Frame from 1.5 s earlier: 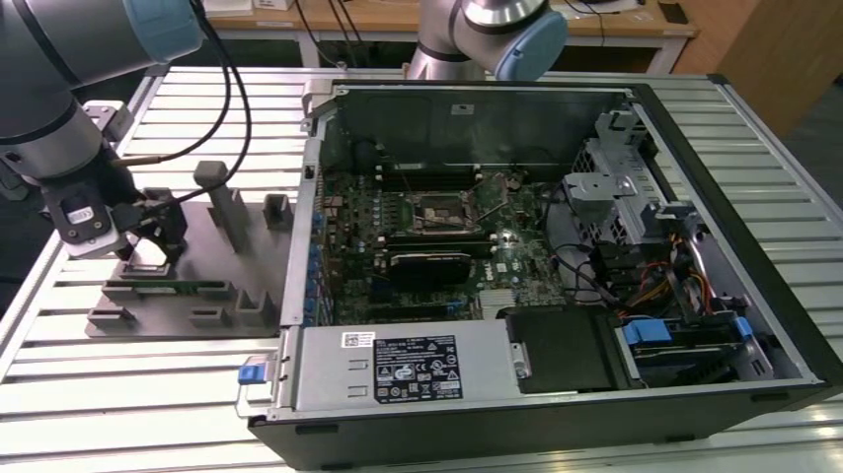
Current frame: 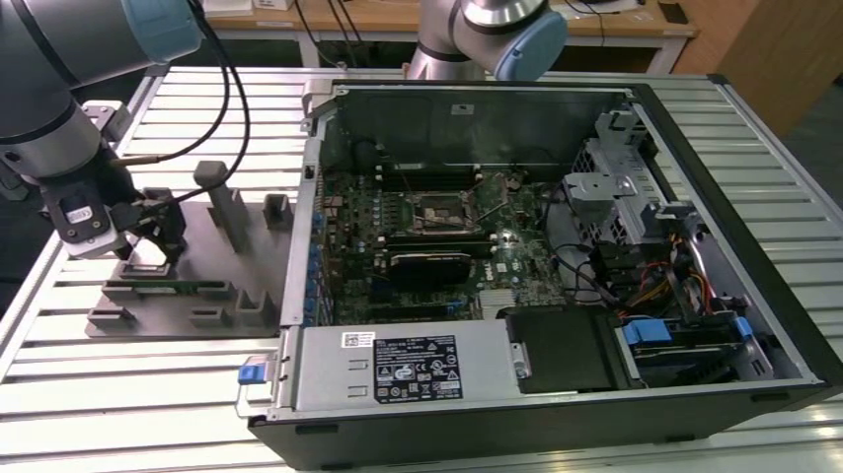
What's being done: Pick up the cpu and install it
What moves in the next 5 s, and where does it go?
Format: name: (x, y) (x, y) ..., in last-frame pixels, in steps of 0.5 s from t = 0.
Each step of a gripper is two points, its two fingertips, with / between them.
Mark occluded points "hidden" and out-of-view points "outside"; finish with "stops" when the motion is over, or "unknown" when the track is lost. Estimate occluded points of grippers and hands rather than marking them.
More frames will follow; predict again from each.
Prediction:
silver square CPU: (151, 255) (151, 255) (151, 254) (149, 253) (148, 252) (146, 250) (143, 248) (141, 243) (138, 240) (134, 235) (131, 231)
gripper: (179, 258)/(136, 257) (179, 258)/(136, 257) (177, 259)/(139, 258) (175, 259)/(141, 258) (175, 258)/(140, 257) (172, 255)/(138, 254) (170, 252)/(135, 251) (168, 249)/(133, 248) (166, 246)/(130, 245) (163, 241)/(126, 240) (159, 237)/(123, 235)

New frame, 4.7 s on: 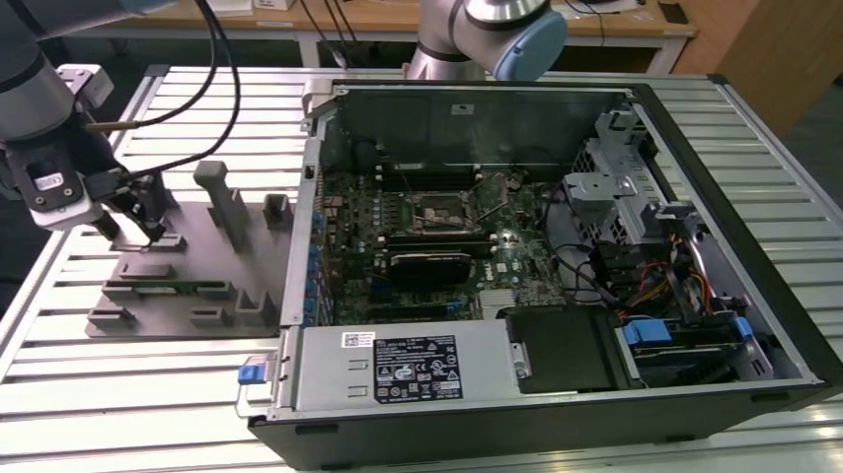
silver square CPU: (133, 234) (129, 229) (126, 225) (122, 220) (119, 215) (115, 211) (111, 206) (107, 202) (103, 197) (98, 191) (93, 185)
gripper: (161, 239)/(125, 238) (158, 235)/(121, 234) (155, 230)/(118, 229) (152, 227)/(115, 225) (150, 223)/(112, 222) (148, 220)/(109, 219) (145, 217)/(107, 215) (142, 212)/(103, 210) (138, 206)/(98, 205) (134, 200)/(93, 199) (130, 195)/(89, 193)

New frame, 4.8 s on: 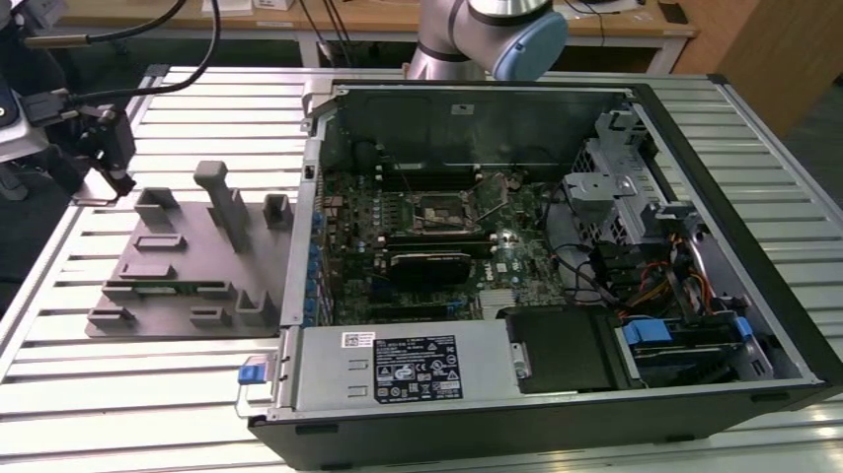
silver square CPU: (95, 188) (90, 181) (84, 174) (77, 166) (70, 159) (61, 147) (54, 139) (49, 133) (46, 130) (57, 130) (67, 129)
gripper: (132, 197)/(91, 196) (127, 190)/(86, 189) (122, 184)/(80, 182) (118, 177)/(74, 175) (112, 168)/(68, 167) (106, 159)/(60, 158) (99, 150)/(53, 148) (95, 144)/(48, 142) (95, 144)/(48, 142) (101, 144)/(54, 142) (110, 144)/(64, 142)

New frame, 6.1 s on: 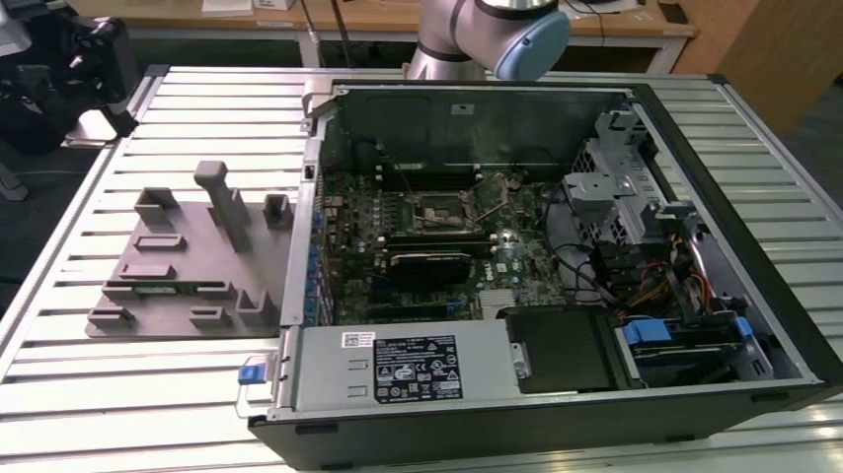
silver square CPU: (91, 129) (105, 129) (118, 129) (132, 129) (142, 128) (152, 128) (162, 127) (173, 127) (186, 127) (198, 127) (211, 127)
gripper: (135, 144)/(89, 142) (147, 144)/(101, 142) (159, 144)/(113, 142) (172, 144)/(126, 142) (182, 144)/(136, 142) (191, 144)/(145, 142) (199, 144)/(153, 142) (210, 144)/(164, 142) (223, 144)/(177, 142) (235, 144)/(189, 142) (246, 144)/(200, 142)

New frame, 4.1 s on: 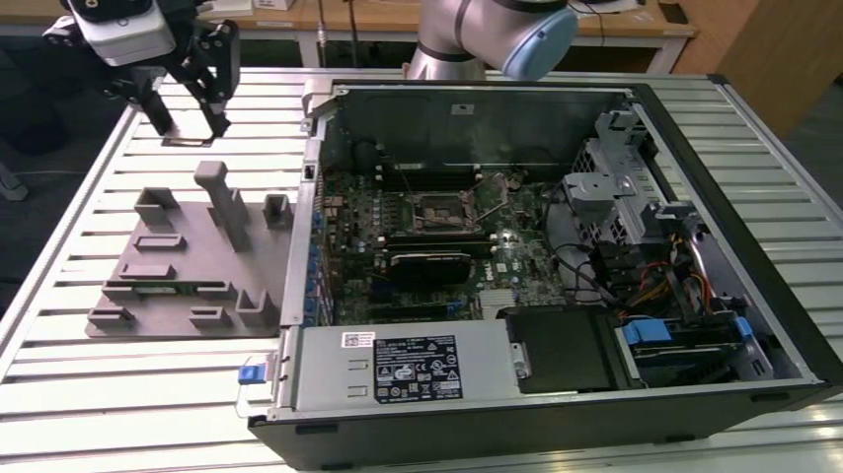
silver square CPU: (188, 127) (201, 127) (213, 127) (227, 127) (240, 127) (254, 127) (267, 127) (280, 127) (292, 127) (303, 127) (315, 127)
gripper: (225, 144)/(180, 142) (237, 144)/(191, 142) (248, 144)/(202, 142) (259, 144)/(214, 142) (273, 144)/(228, 142) (287, 144)/(242, 142) (300, 144)/(255, 142) (312, 144)/(267, 142) (322, 144)/(278, 142) (333, 144)/(289, 142) (344, 144)/(299, 142)

